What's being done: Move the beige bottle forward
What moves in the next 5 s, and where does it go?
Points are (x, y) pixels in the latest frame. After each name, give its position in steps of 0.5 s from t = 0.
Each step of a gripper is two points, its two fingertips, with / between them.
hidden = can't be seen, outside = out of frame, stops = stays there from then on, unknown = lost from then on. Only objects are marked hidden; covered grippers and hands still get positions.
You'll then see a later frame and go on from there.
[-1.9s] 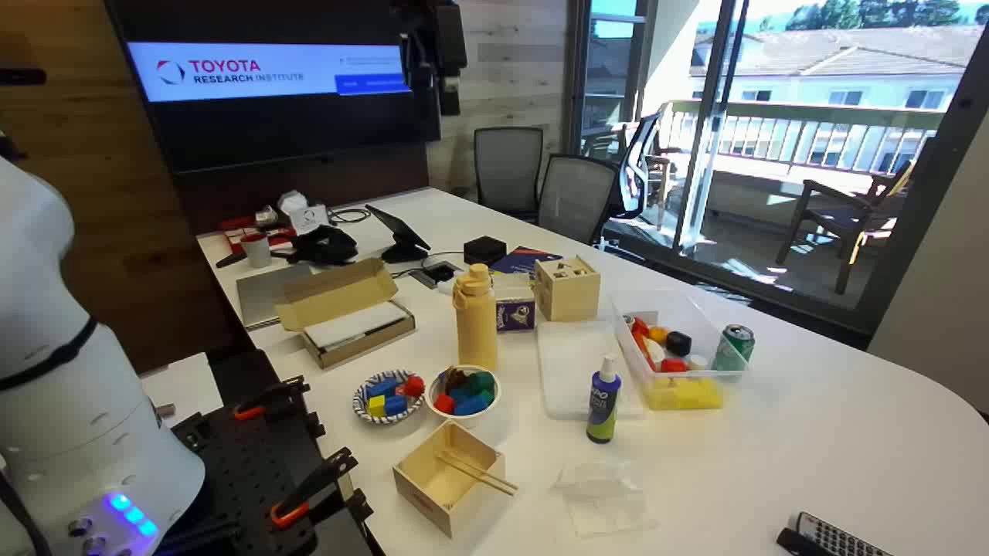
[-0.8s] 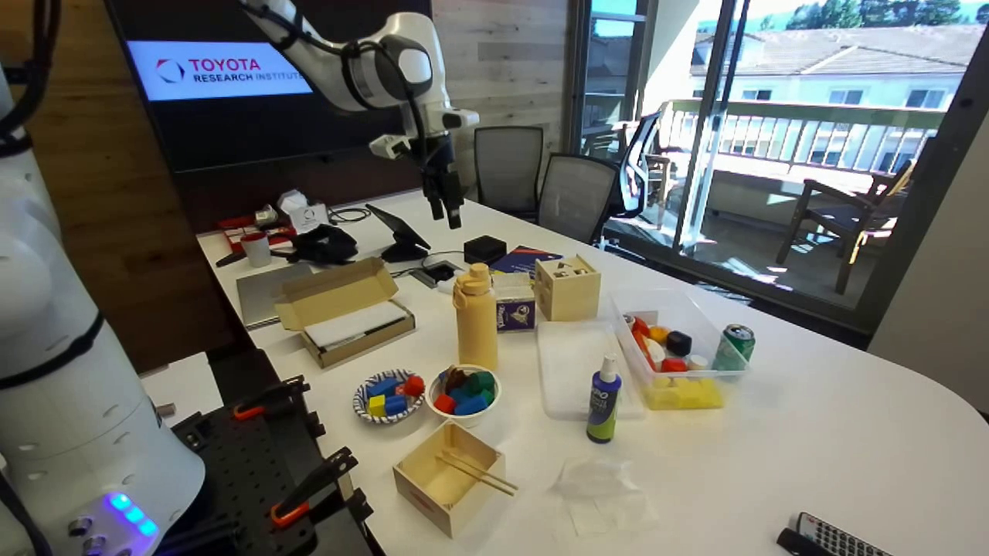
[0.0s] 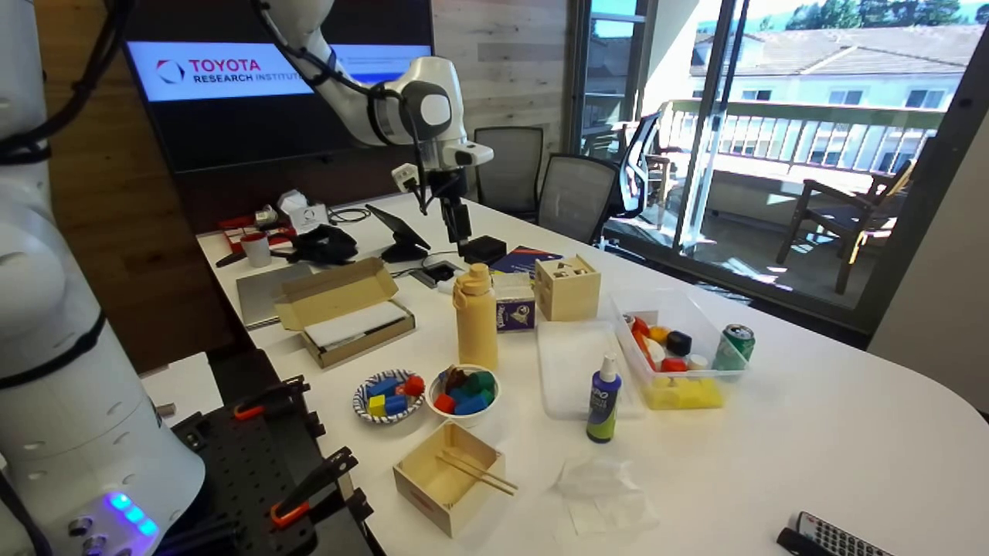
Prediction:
gripper: (465, 254)/(455, 242) (472, 264)/(464, 249) (479, 272)/(472, 257) (481, 277)/(475, 264) (483, 278)/(479, 269) (481, 276)/(477, 269) (482, 275)/(475, 269) (486, 273)/(475, 268) (489, 272)/(475, 267) stops

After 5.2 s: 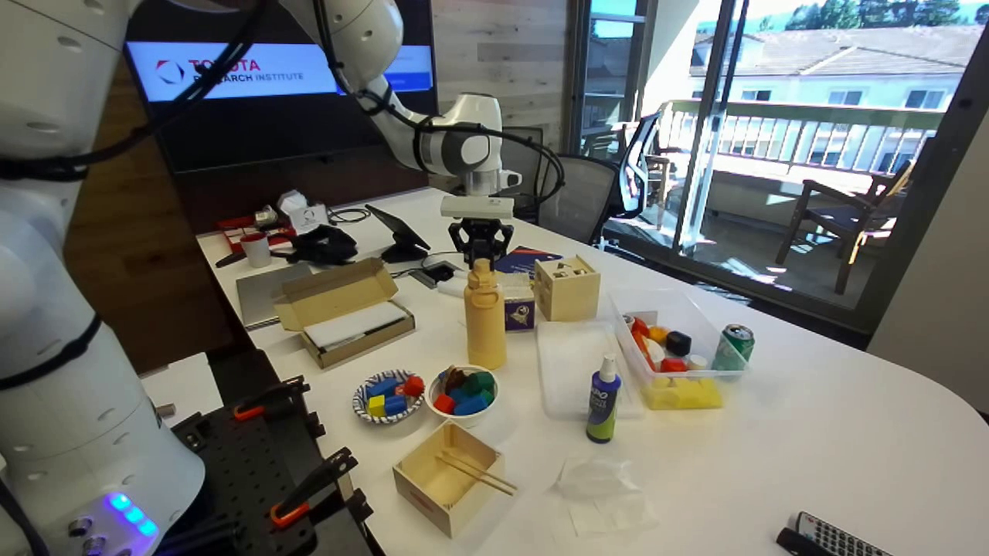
beige water bottle: (485, 317) (479, 317) (473, 317) (464, 319) (443, 326) (426, 334) (439, 331) (459, 325) stops
gripper: (492, 268)/(474, 267) (487, 267)/(471, 264) (477, 270)/(466, 265) (466, 274)/(463, 267) (419, 301)/(426, 289) (369, 331)/(384, 317) (396, 310)/(407, 299) (468, 283)/(471, 276) (473, 285)/(474, 282) (473, 282)/(479, 274) (477, 263)/(487, 253)

